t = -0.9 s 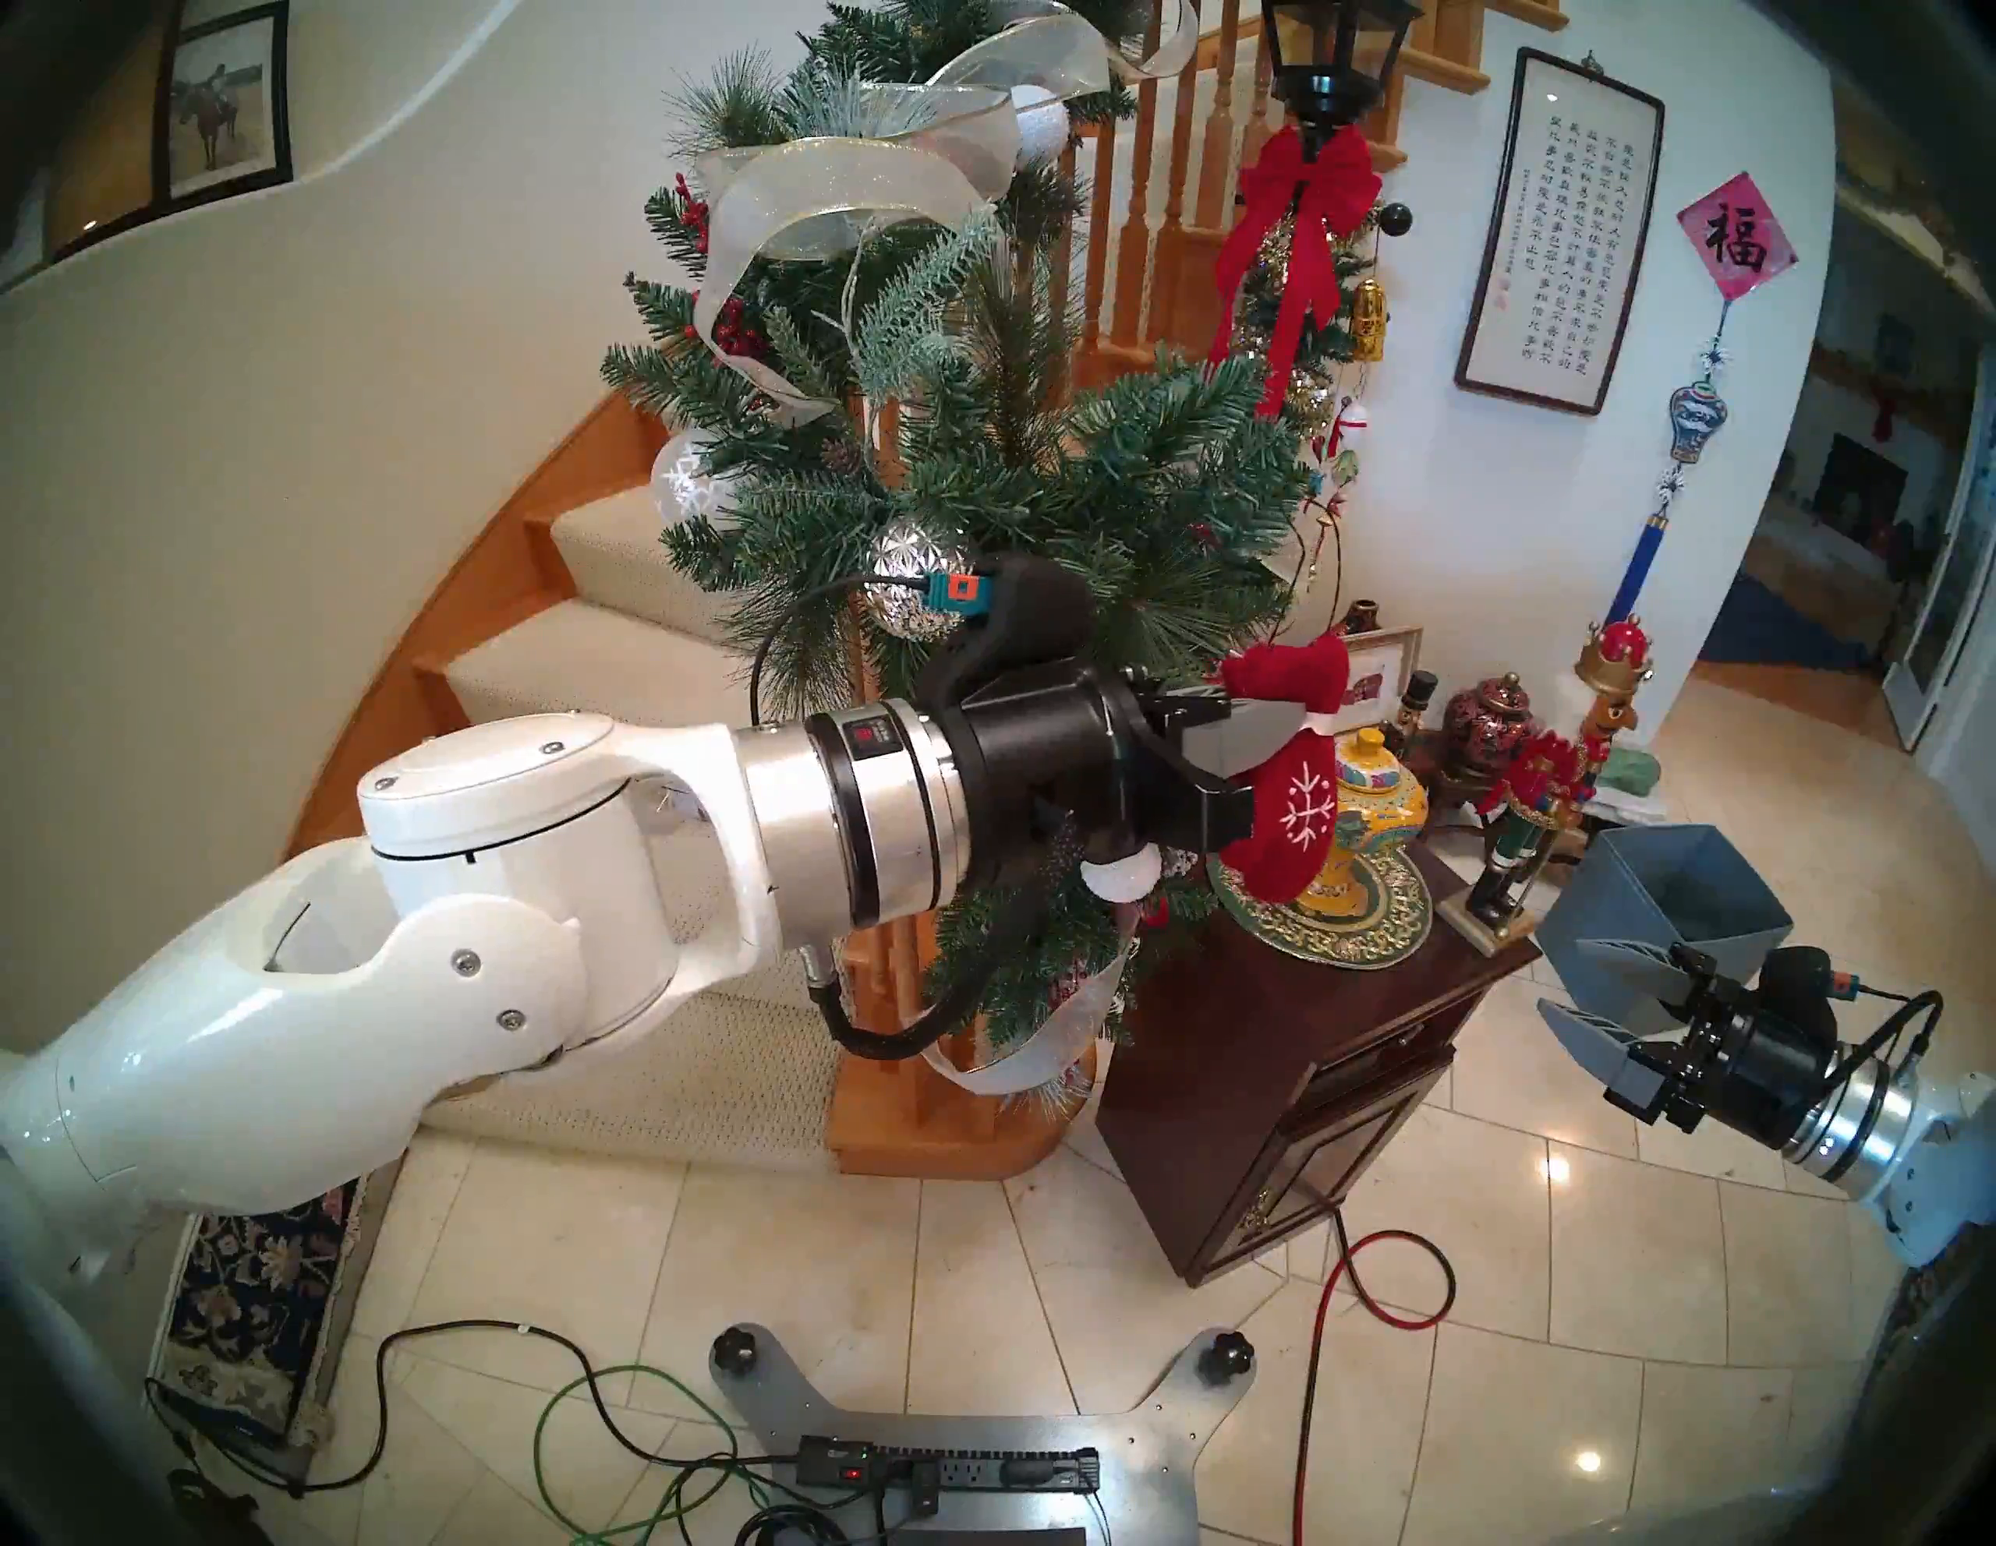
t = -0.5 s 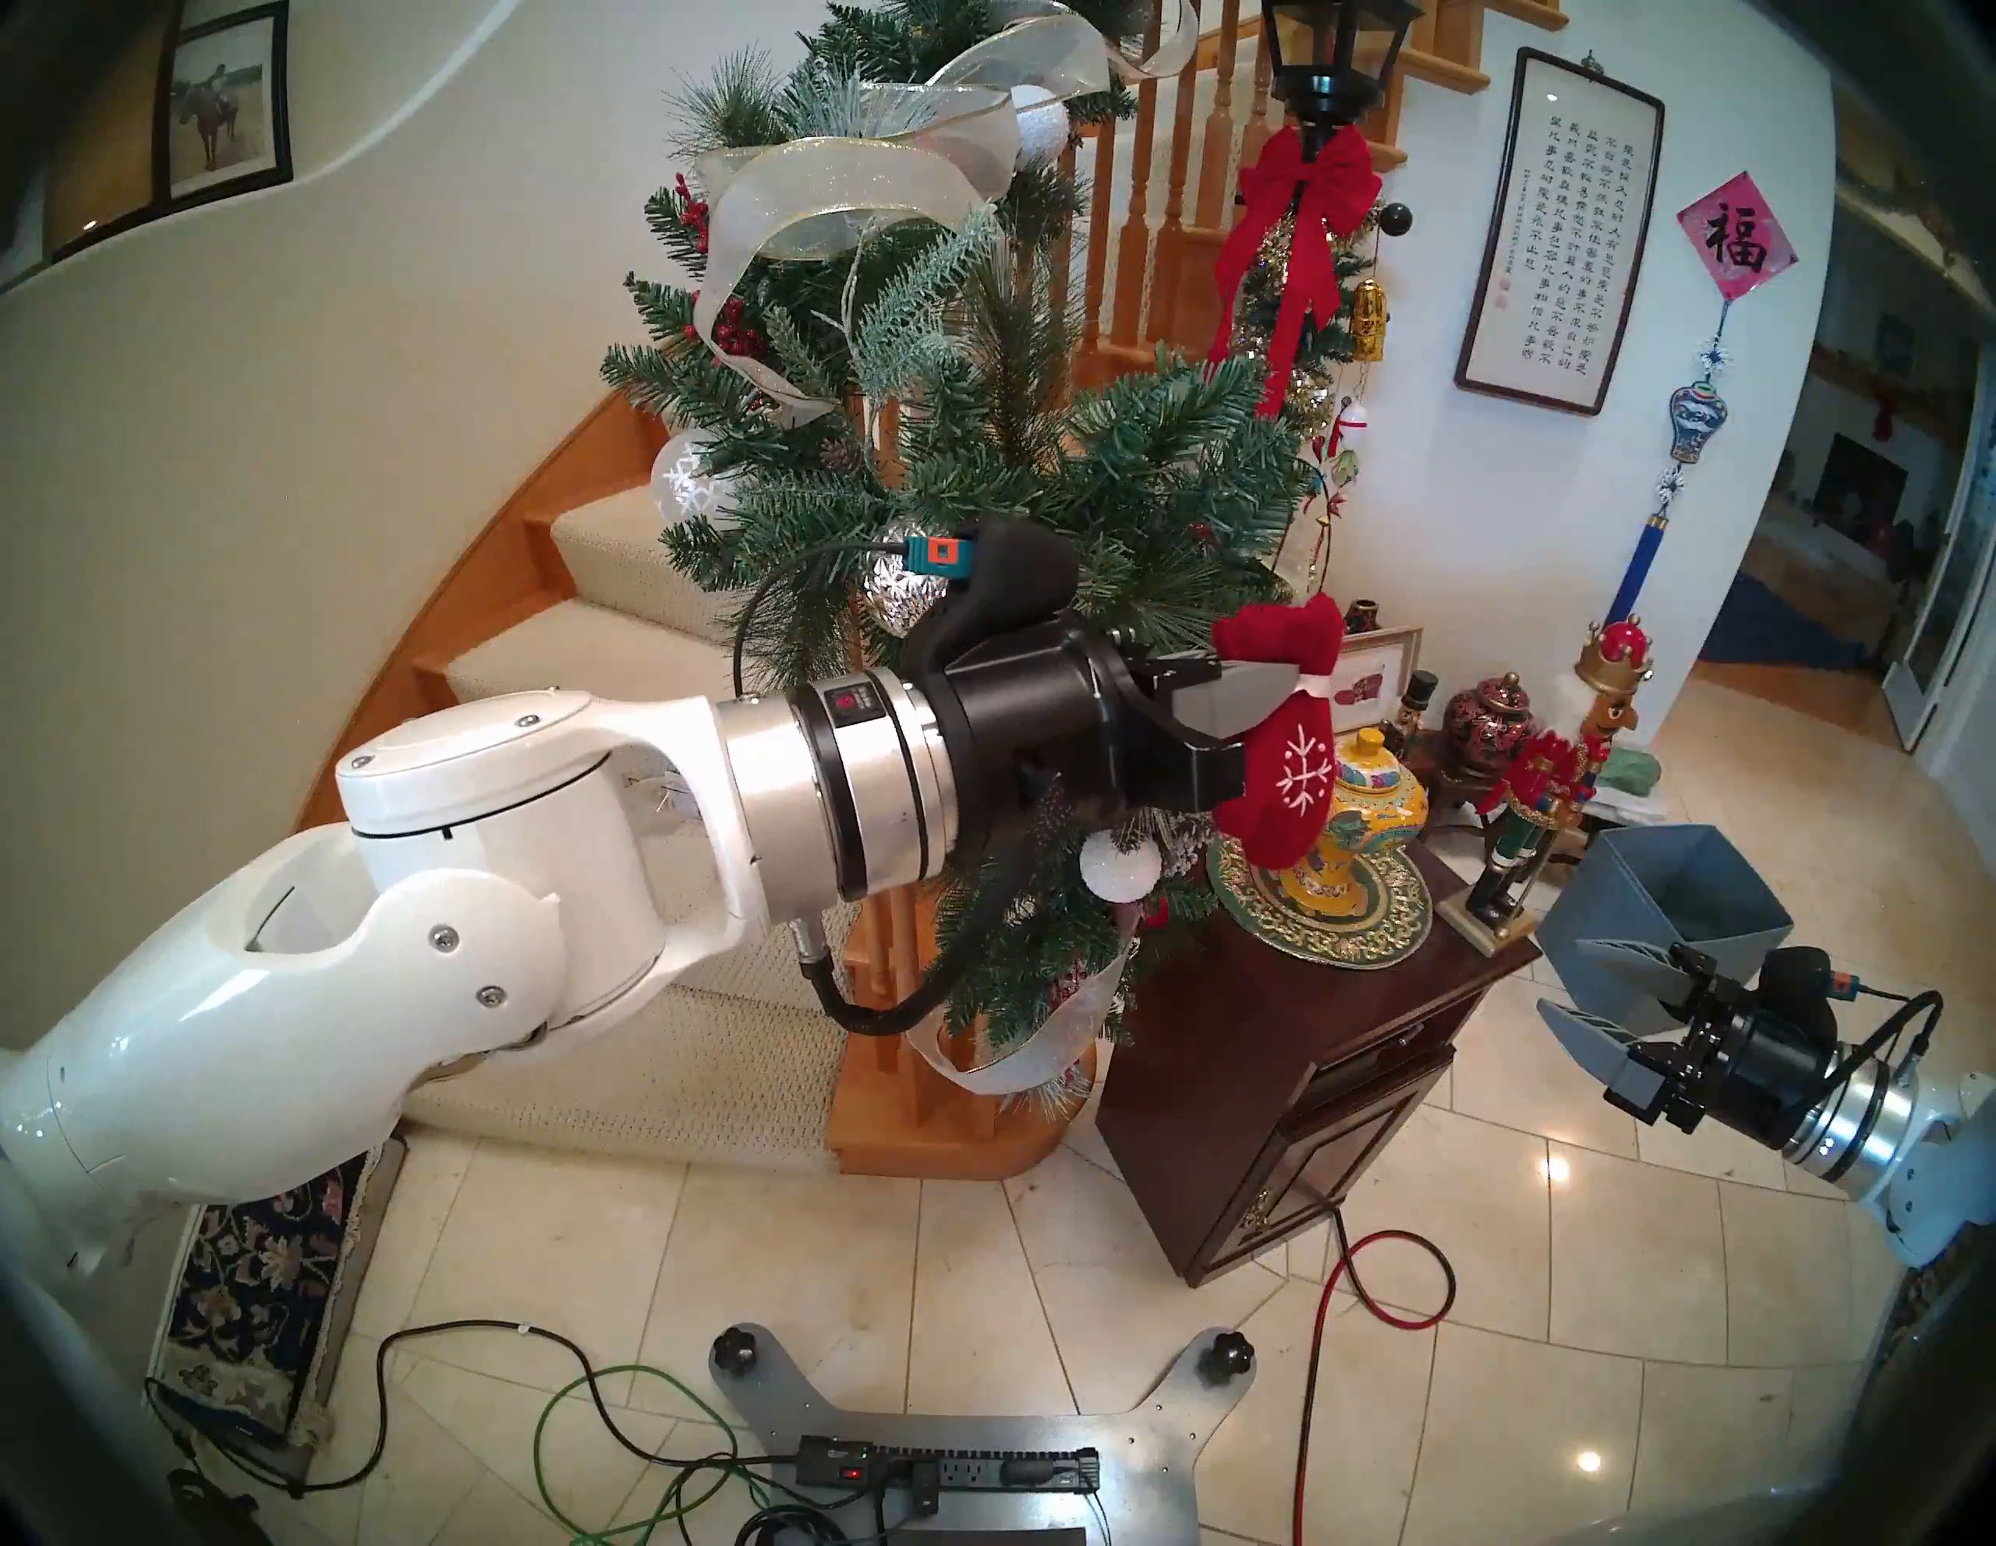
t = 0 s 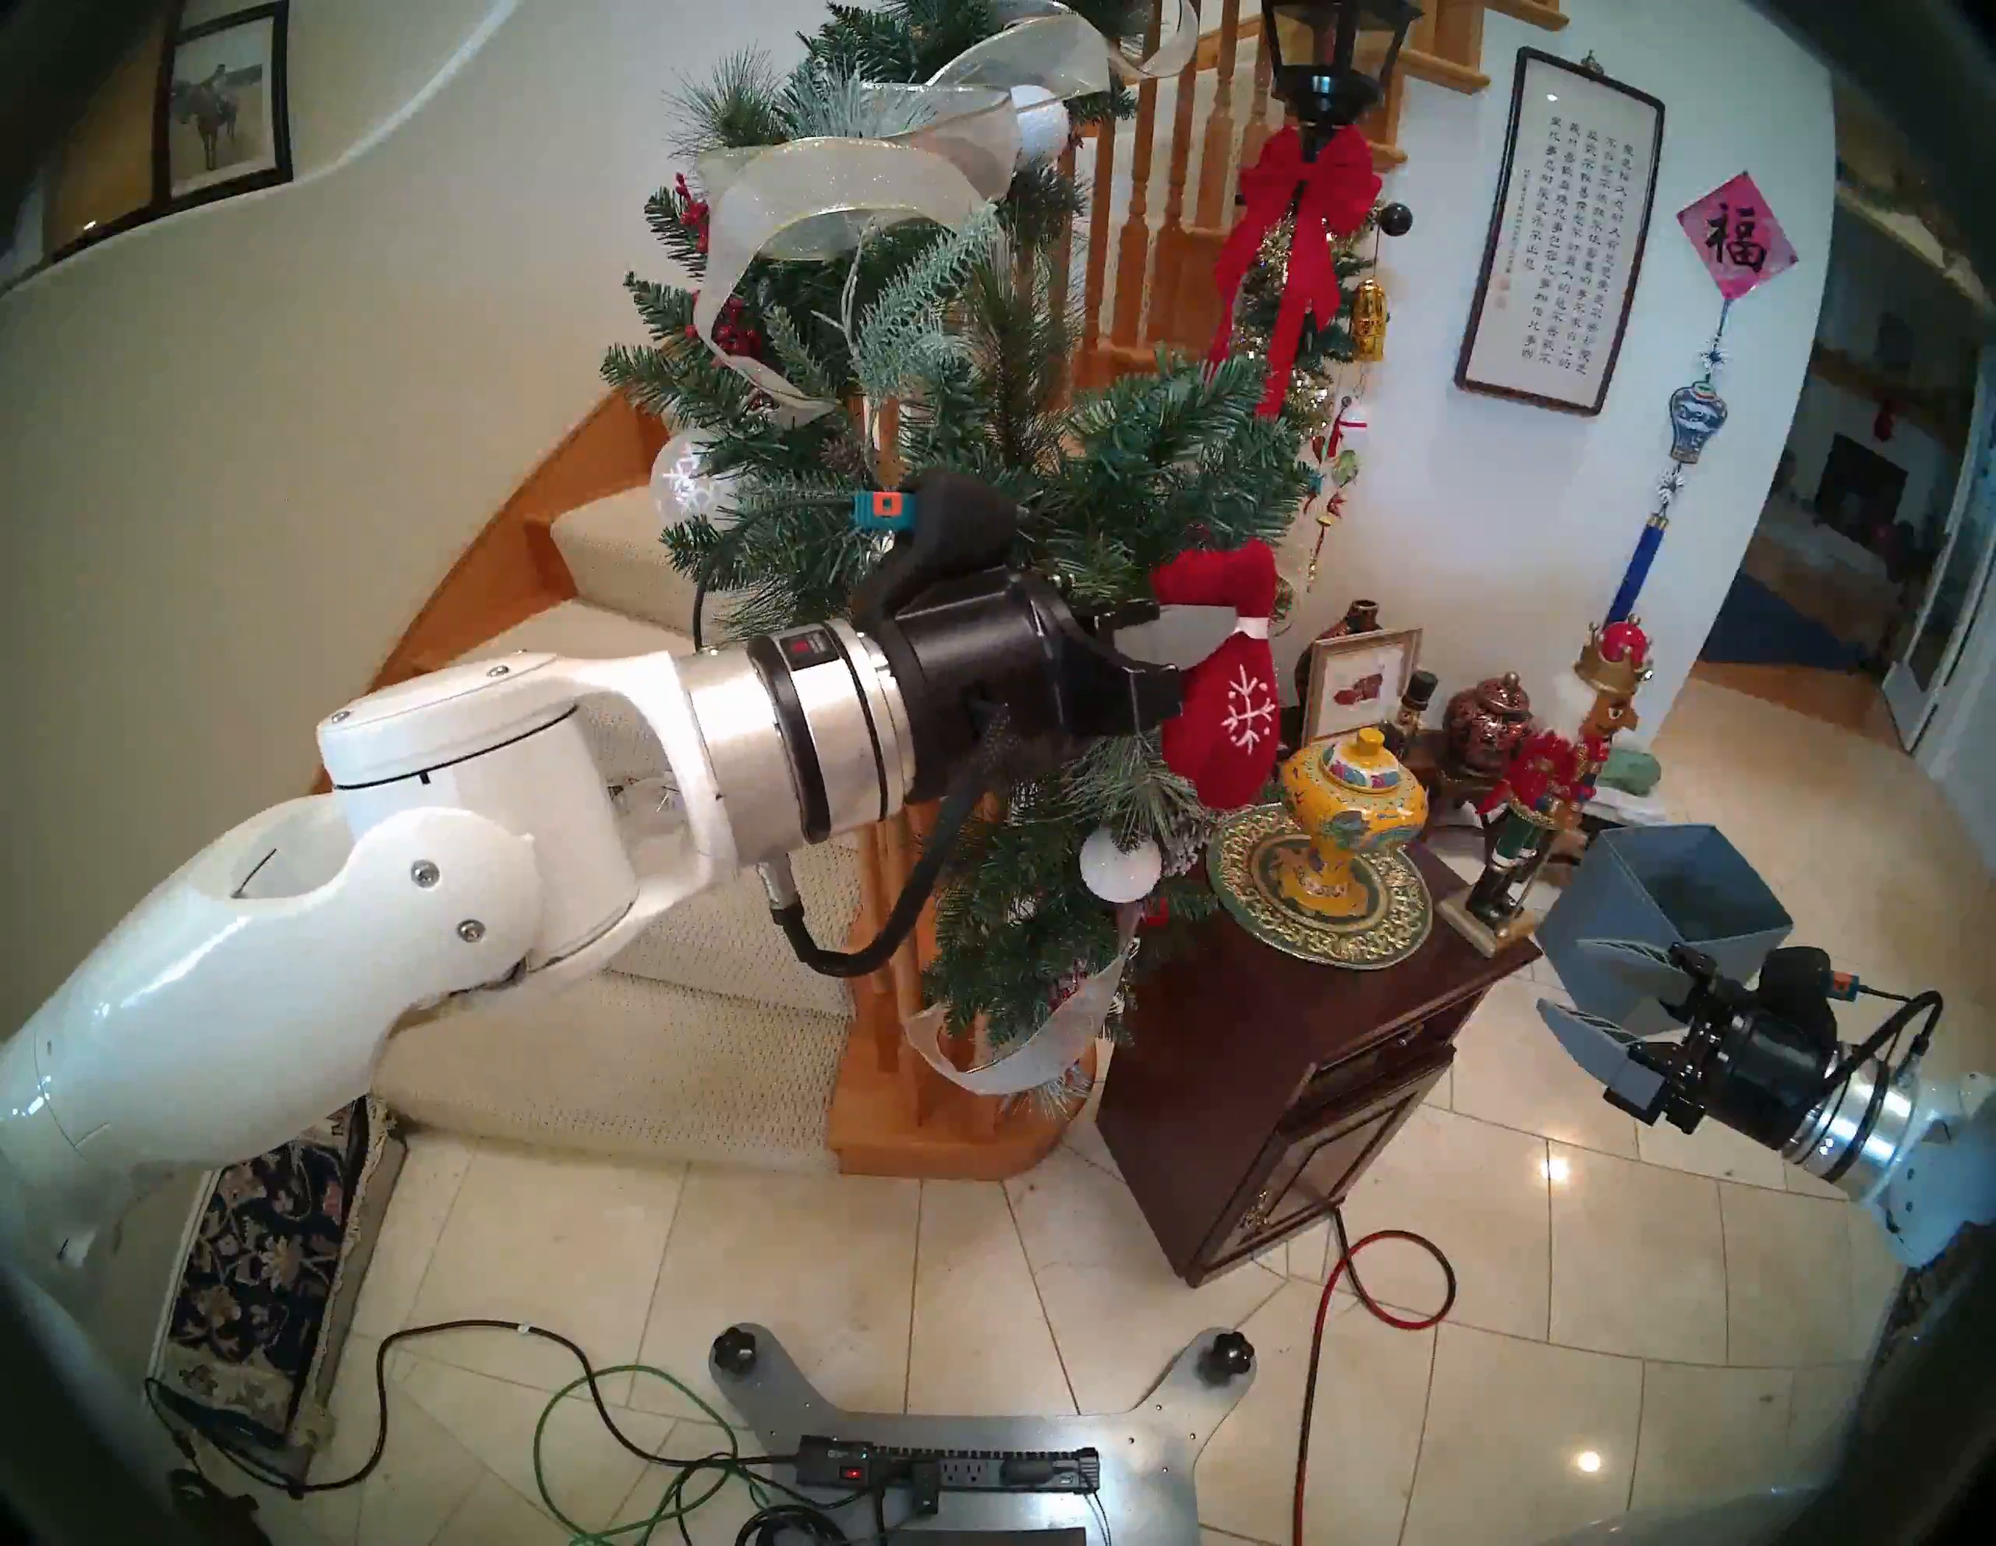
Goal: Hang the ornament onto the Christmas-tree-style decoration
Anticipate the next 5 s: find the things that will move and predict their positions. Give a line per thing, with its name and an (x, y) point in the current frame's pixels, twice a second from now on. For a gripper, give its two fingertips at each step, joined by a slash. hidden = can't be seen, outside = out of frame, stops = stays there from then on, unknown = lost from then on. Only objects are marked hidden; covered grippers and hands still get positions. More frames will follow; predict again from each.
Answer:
red mitten ornament: (1216, 670) (1213, 623) (1203, 592) (1197, 567) (1204, 561) (1194, 550) (1194, 555) (1194, 554) (1192, 543) (1187, 549) (1185, 562)
robot's left gripper: (1160, 629)/(1164, 629) (1153, 583)/(1158, 584) (1140, 557)/(1144, 556) (1129, 525)/(1133, 525) (1137, 522)/(1141, 521) (1126, 504)/(1129, 503) (1126, 512)/(1129, 511) (1128, 514)/(1131, 512) (1122, 496)/(1125, 494) (1114, 508)/(1117, 506) (1111, 521)/(1114, 519)

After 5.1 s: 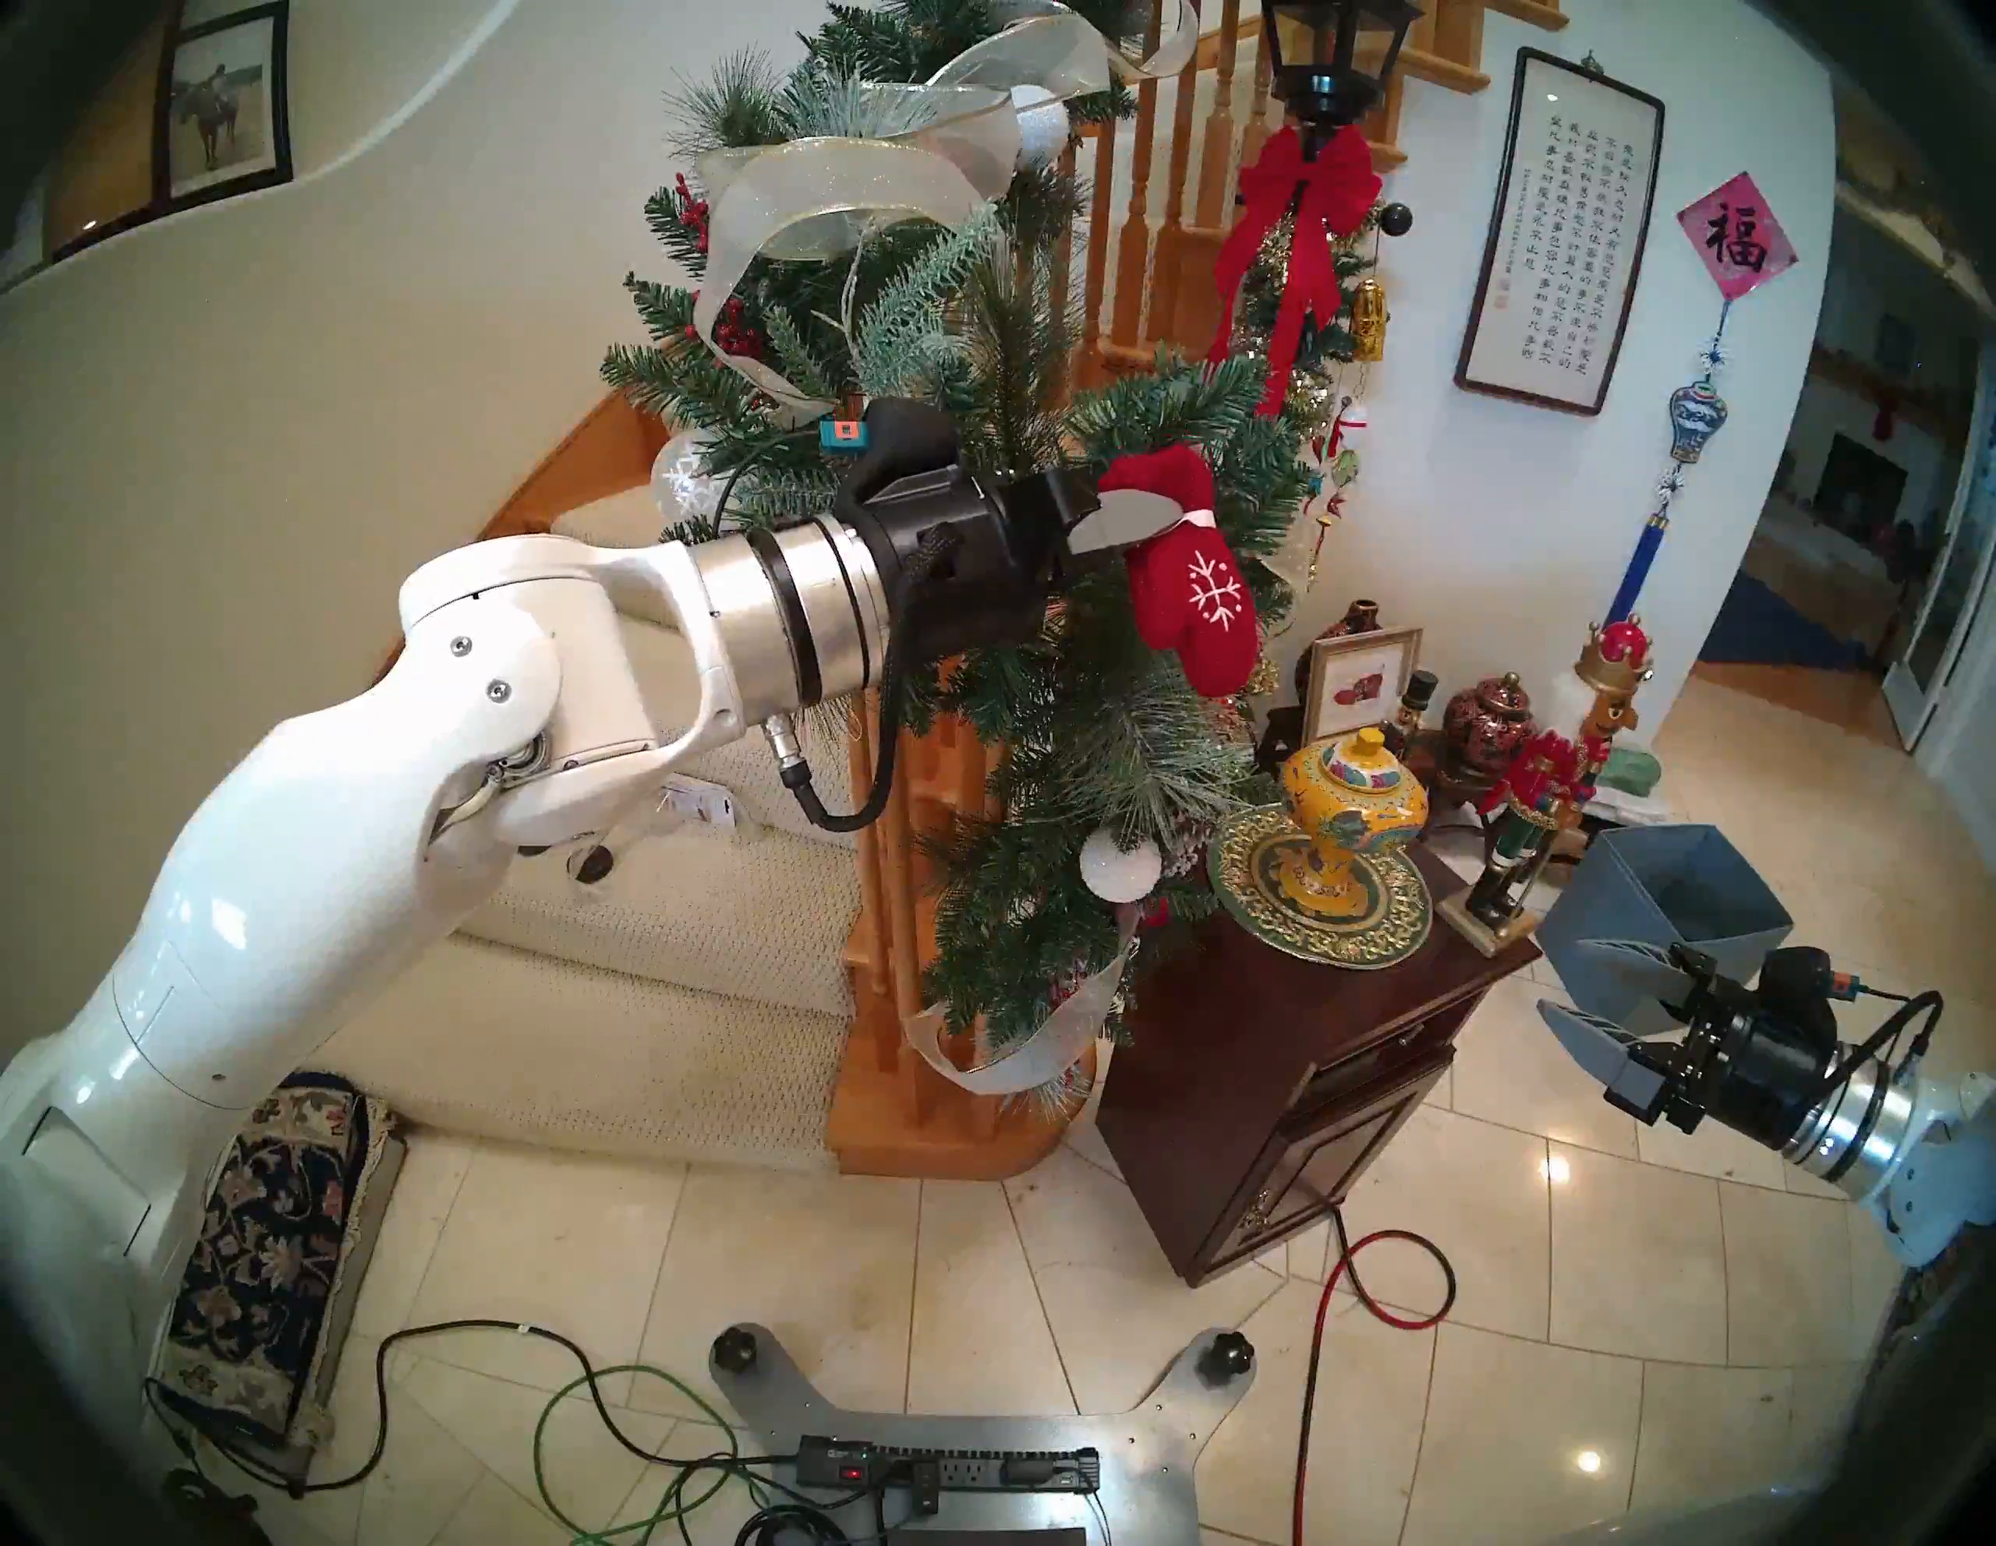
red mitten ornament: (1185, 564) (1179, 598) (1155, 625) (1132, 655) stops
robot's left gripper: (1111, 524)/(1114, 522) (1106, 558)/(1109, 556) (1076, 584)/(1099, 569) (1050, 582)/(1139, 534) (1040, 559)/(1159, 544) (969, 623)/(1082, 634) (963, 707)/(1069, 742) (928, 800)/(1025, 850) (904, 857)/(995, 917) (911, 861)/(1000, 930) (925, 872)/(1012, 956)

